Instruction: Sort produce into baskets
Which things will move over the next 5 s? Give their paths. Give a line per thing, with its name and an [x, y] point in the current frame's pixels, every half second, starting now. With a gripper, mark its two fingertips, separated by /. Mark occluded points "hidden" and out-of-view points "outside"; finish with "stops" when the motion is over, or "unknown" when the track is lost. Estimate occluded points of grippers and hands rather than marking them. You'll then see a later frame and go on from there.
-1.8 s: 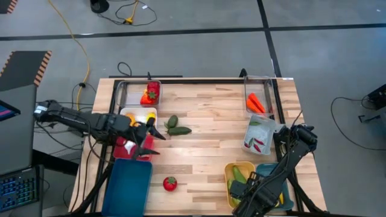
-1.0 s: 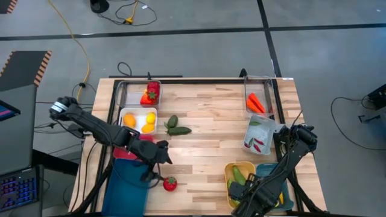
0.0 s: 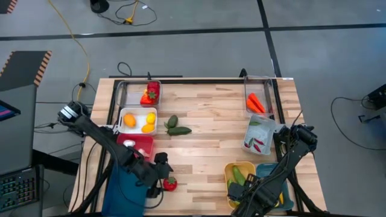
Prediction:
red tomato: [170, 184] [170, 184] [170, 184] [171, 170] [154, 126] [135, 97] [133, 94] hidden hidden hidden hidden
robot's left gripper: [173, 172]/[169, 190] [172, 175]/[169, 192] [172, 176]/[170, 190] [174, 176]/[171, 188] [157, 116]/[160, 129] [128, 90]/[137, 99] [127, 88]/[136, 96] [129, 90]/[137, 98] [130, 92]/[139, 101] [132, 90]/[141, 100] [133, 91]/[142, 101]
robot's right gripper: [241, 208]/[246, 194] [238, 205]/[243, 191] [232, 200]/[237, 186] [219, 182]/[222, 168] [205, 161]/[208, 147] [184, 144]/[187, 131] [181, 132]/[185, 120] [181, 128]/[186, 116] [181, 123]/[186, 112] stops

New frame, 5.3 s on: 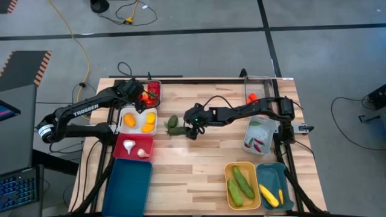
large dark green pepper: [179, 131] [179, 131] [179, 131] [178, 130] [180, 130] [202, 132] [236, 132] [256, 132] hidden hidden hidden
robot's left gripper: [133, 91]/[142, 101] [133, 91]/[142, 101] [134, 92]/[143, 101] [134, 92]/[143, 102] [134, 92]/[143, 101] [134, 92]/[143, 101] [134, 91]/[143, 101] [136, 89]/[144, 98] [139, 85]/[148, 95] [159, 99]/[165, 110] [166, 113]/[172, 123]
robot's right gripper: [183, 127]/[186, 116] [184, 131]/[187, 121] [184, 132]/[187, 122] [181, 135]/[184, 127] [184, 132]/[185, 129] [204, 134]/[205, 130] [251, 136]/[253, 133] [262, 138]/[264, 134] [260, 140]/[264, 133] stops

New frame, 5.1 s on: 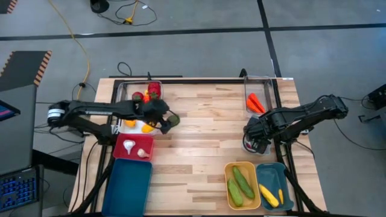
green avocado: [173, 120] hidden hidden hidden hidden hidden hidden hidden hidden hidden [117, 189]
robot's left gripper: [166, 113]/[173, 123] [169, 114]/[176, 124] [169, 115]/[177, 125] [171, 118]/[175, 124] [176, 115]/[179, 122] [162, 131]/[164, 139] [147, 164]/[150, 173] [132, 179]/[138, 187] [131, 178]/[138, 189] [154, 154]/[159, 166] [184, 134]/[183, 147]
robot's right gripper: [260, 141]/[264, 133] [260, 141]/[264, 133] [260, 141]/[264, 133] [260, 141]/[264, 133] [253, 137]/[257, 129] [249, 137]/[252, 128] stops

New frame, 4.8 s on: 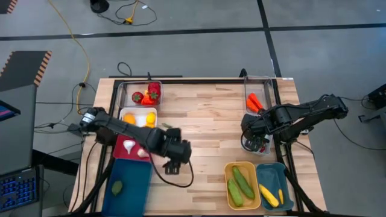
small green chili: [166, 125] hidden hidden hidden hidden hidden hidden [225, 119] [227, 124] [229, 125] [232, 128]
robot's left gripper: [181, 147]/[180, 160] [176, 124]/[176, 134] [171, 123]/[170, 130] [169, 122]/[169, 128] [169, 124]/[169, 128] [171, 126]/[171, 127] [204, 120]/[205, 122] [225, 118]/[225, 120] [228, 122]/[228, 124] stops
robot's right gripper: [248, 137]/[251, 129] [248, 137]/[251, 129] [248, 137]/[251, 129] [248, 137]/[251, 129] [248, 137]/[251, 129] [247, 137]/[251, 129] [235, 131]/[238, 122] [225, 129]/[229, 120] [219, 130]/[223, 120] [220, 127]/[221, 123] [220, 127]/[221, 124]

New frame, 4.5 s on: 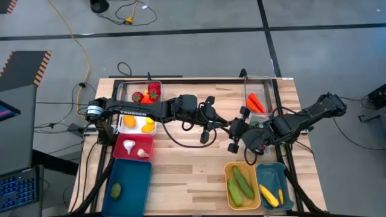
small green chili: [229, 125] [232, 128] [236, 131] hidden hidden hidden hidden hidden hidden hidden hidden
robot's left gripper: [228, 122]/[228, 124] [228, 122]/[228, 125] [224, 112]/[224, 122] [222, 108]/[221, 117] [216, 103]/[216, 113] [171, 94]/[172, 97] [156, 109]/[156, 109] [154, 113]/[154, 113] stops
robot's right gripper: [220, 127]/[221, 123] [220, 127]/[221, 124] [233, 131]/[234, 128] [260, 139]/[261, 136] [259, 139]/[261, 132] [258, 130]/[259, 126] [248, 113]/[248, 112] [248, 114]/[248, 113] [246, 117]/[246, 117] [241, 120]/[241, 120] [240, 120]/[240, 120]

